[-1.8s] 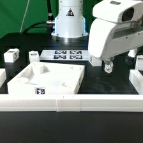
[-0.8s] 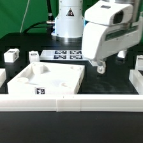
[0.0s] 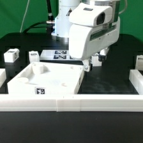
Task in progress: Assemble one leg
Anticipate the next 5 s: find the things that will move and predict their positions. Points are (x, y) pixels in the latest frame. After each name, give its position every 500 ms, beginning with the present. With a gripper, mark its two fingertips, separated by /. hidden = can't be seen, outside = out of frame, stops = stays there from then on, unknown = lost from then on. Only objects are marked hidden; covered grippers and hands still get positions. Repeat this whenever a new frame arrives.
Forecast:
white square tabletop: (48, 80) (48, 80) (48, 80) (48, 80) (46, 81) (46, 81) (51, 82) (61, 83) (71, 83) (81, 83) (90, 84)
gripper: (89, 71)/(101, 61) (70, 69)/(78, 59) (62, 74)/(69, 63) (61, 77)/(68, 66) (64, 74)/(66, 71) (64, 74)/(66, 71) (67, 74)/(69, 71) (73, 74)/(74, 71) (80, 74)/(80, 72) (86, 75)/(86, 72) (93, 76)/(92, 71)

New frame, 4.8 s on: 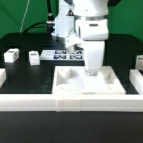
white square tabletop: (87, 84) (94, 84) (101, 84) (107, 84) stops
gripper: (90, 75)/(90, 72) (96, 77)/(95, 71) (102, 79)/(100, 70) (107, 80)/(104, 69) (109, 74)/(107, 63) (111, 63)/(114, 54) (113, 60)/(125, 54) (117, 58)/(138, 55) (124, 56)/(142, 55) (129, 56)/(142, 56) (130, 58)/(142, 58)

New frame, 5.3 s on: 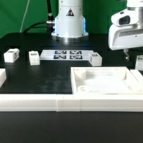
white table leg: (141, 63) (141, 63) (141, 63) (141, 63) (140, 63) (139, 63) (138, 63) (138, 63) (137, 62) (134, 56) (133, 49)
gripper: (129, 61)/(142, 59) (129, 61)/(142, 59) (128, 60)/(142, 59) (126, 59)/(142, 60) (123, 59)/(142, 61) (124, 59)/(142, 61) (125, 59)/(142, 62) (128, 60)/(142, 63) (131, 60)/(142, 62) (129, 54)/(140, 55) (127, 47)/(139, 48)

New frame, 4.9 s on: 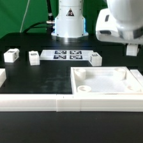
white table leg: (132, 49) (135, 48) (133, 46) (133, 47) (134, 48) (134, 48) (134, 49) (135, 54) (137, 60) (137, 64) (135, 70)
gripper: (127, 47)/(138, 48) (130, 46)/(141, 47) (127, 45)/(140, 45) (127, 46)/(140, 45) (128, 46)/(141, 45) (128, 47)/(141, 45) (127, 47)/(141, 45) (128, 52)/(142, 50) (130, 58)/(142, 56) (130, 62)/(142, 60) (127, 68)/(141, 66)

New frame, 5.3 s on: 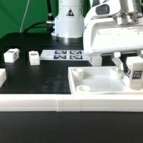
white square tabletop: (105, 84) (108, 83) (108, 83) (108, 83) (108, 83) (108, 83) (108, 83) (108, 83) (108, 84) stops
white table leg: (134, 74) (136, 74) (136, 75) (136, 75) (136, 75) (136, 75) (136, 74) (137, 74) (136, 75) stops
gripper: (126, 72)/(141, 70) (126, 73)/(142, 70) (120, 73)/(142, 69) (121, 68)/(142, 64) (121, 68)/(142, 63) (122, 68)/(142, 61) (126, 69)/(142, 62) (132, 67)/(142, 65) (131, 66)/(142, 66) (130, 65)/(141, 68) (129, 64)/(141, 69)

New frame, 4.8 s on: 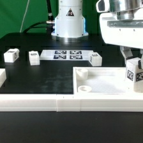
gripper: (129, 64)/(140, 68) (128, 63)/(142, 70) (120, 68)/(142, 69) (120, 71)/(142, 67) (123, 72)/(142, 65) (128, 70)/(142, 68) (127, 69)/(142, 69) (128, 67)/(140, 70) (126, 66)/(142, 72) (122, 67)/(142, 71) (121, 70)/(142, 69)

